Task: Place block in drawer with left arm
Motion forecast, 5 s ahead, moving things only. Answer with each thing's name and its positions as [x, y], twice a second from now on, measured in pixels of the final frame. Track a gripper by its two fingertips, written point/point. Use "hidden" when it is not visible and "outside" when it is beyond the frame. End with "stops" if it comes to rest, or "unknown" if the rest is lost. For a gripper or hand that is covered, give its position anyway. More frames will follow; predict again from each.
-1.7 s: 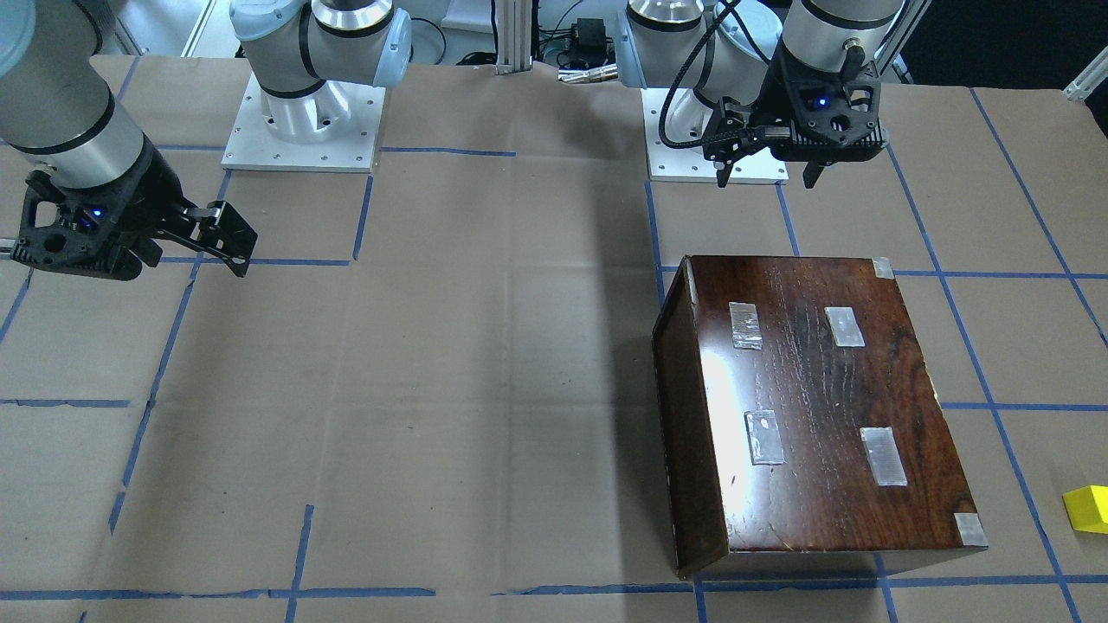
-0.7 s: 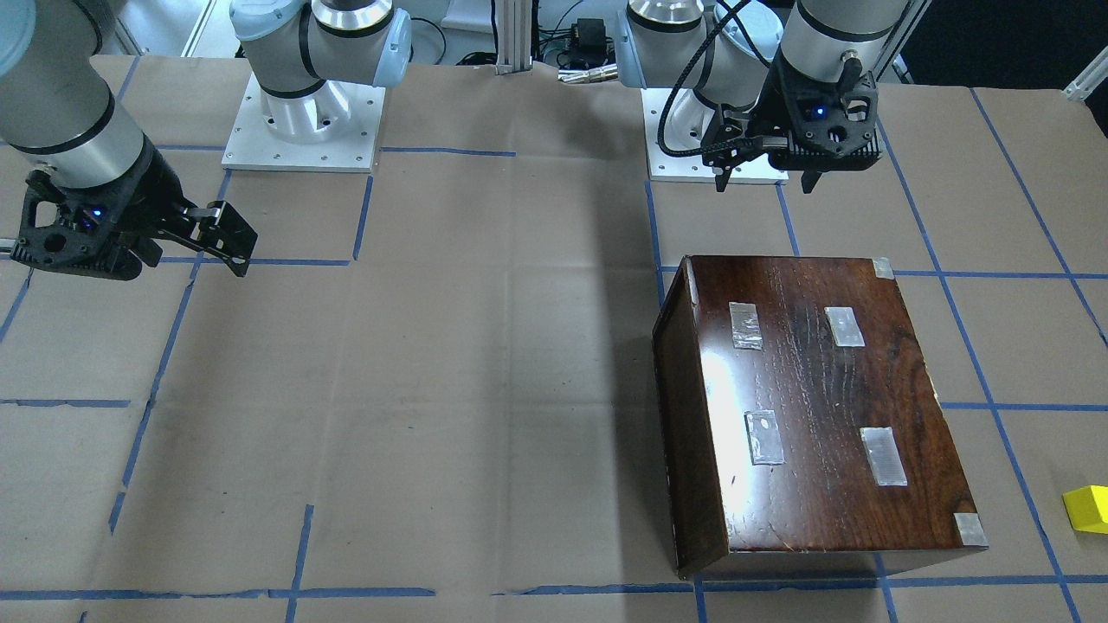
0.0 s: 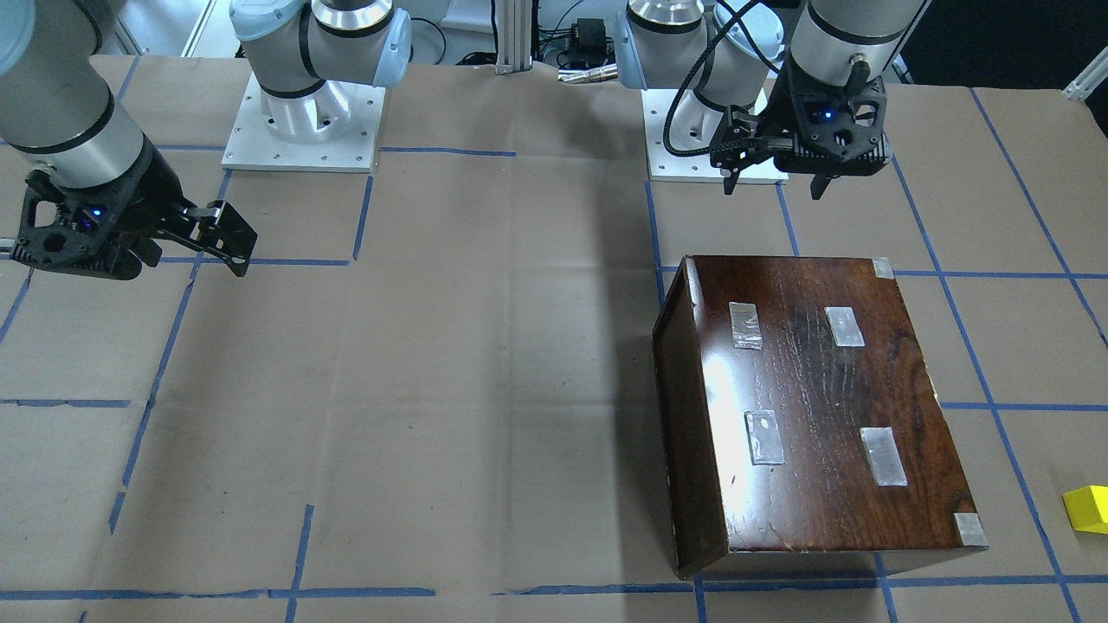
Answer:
robot's left gripper: [816, 196]/[737, 191] [939, 233]/[863, 227] [1057, 317]/[986, 318] [1053, 379]/[989, 379] [1012, 403]/[957, 400] [994, 415]/[943, 409] [980, 413]/[930, 408] [973, 414]/[924, 409] [971, 414]/[922, 409] [976, 410]/[926, 405] [994, 402]/[939, 398]

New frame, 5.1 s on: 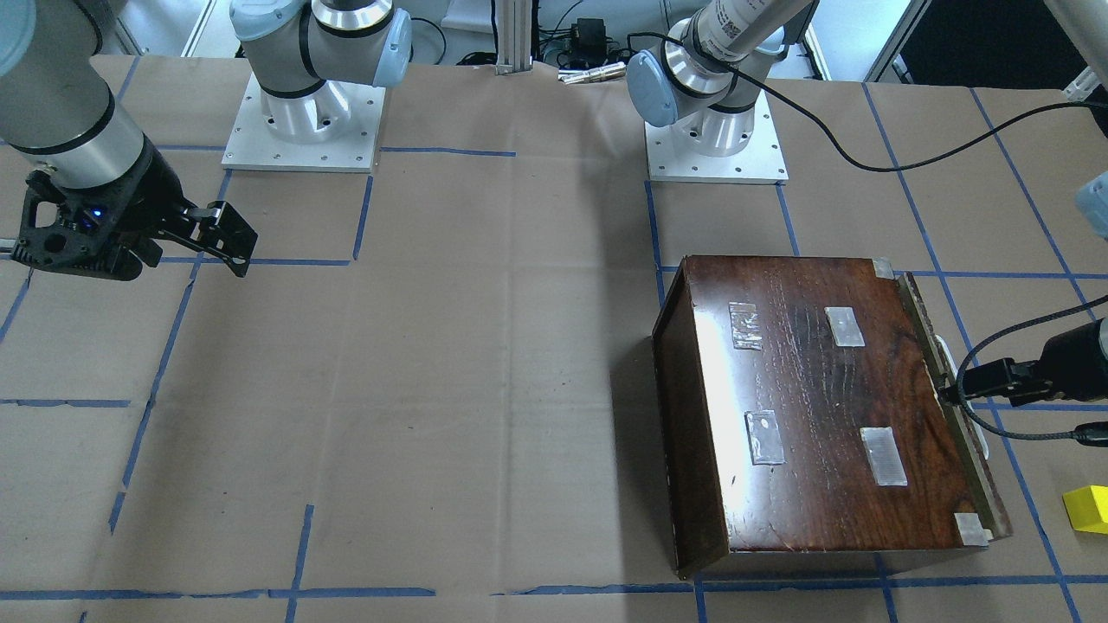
light wooden drawer: [841, 412] [856, 411] [871, 410] [886, 410] [900, 410] [910, 411] [919, 412] stops
robot's left gripper: [1001, 401]/[945, 398] [1019, 396]/[962, 394] [1036, 393]/[978, 393] [1054, 388]/[997, 389] [1064, 389]/[1006, 389] [1079, 387]/[1020, 387] [1092, 385]/[1031, 385] outside/[1074, 408] outside/[1102, 472] outside/[1077, 500] outside/[1062, 510]

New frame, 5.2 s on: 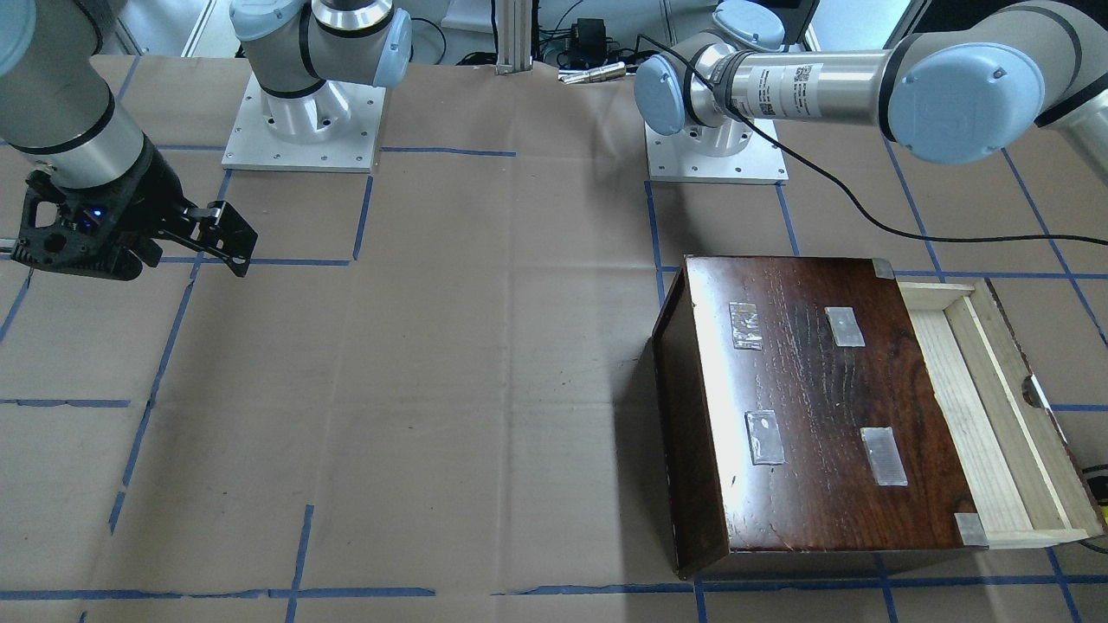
yellow block: [1089, 509] hidden hidden [1061, 332] [982, 369] [968, 383] [965, 386] stops
robot's left gripper: [1106, 508]/[1068, 503] outside outside [1044, 337]/[1001, 336] [983, 362]/[944, 363] [967, 379]/[930, 380] [960, 385]/[924, 386] [962, 386]/[923, 387] [989, 383]/[929, 385] [1012, 369]/[948, 371] [984, 352]/[906, 347]

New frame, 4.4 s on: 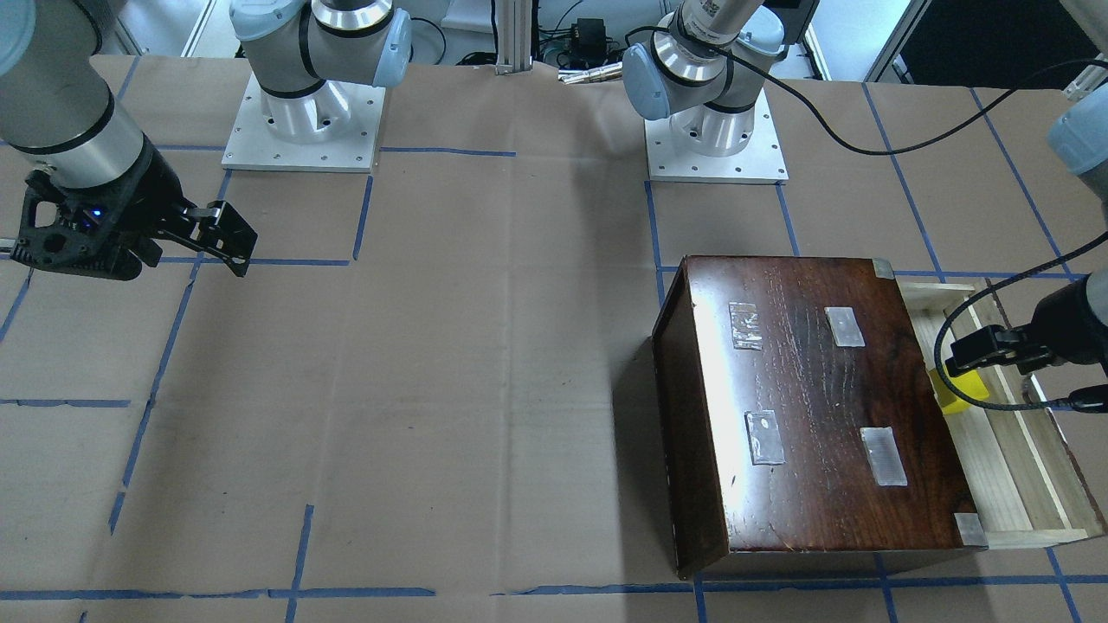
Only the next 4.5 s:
robot's left gripper: [1007, 373]/[945, 375] [1001, 353]/[924, 350] [842, 315]/[760, 306] [785, 298]/[702, 286] [784, 292]/[701, 280] [778, 280]/[697, 268] [776, 259]/[696, 247] stops

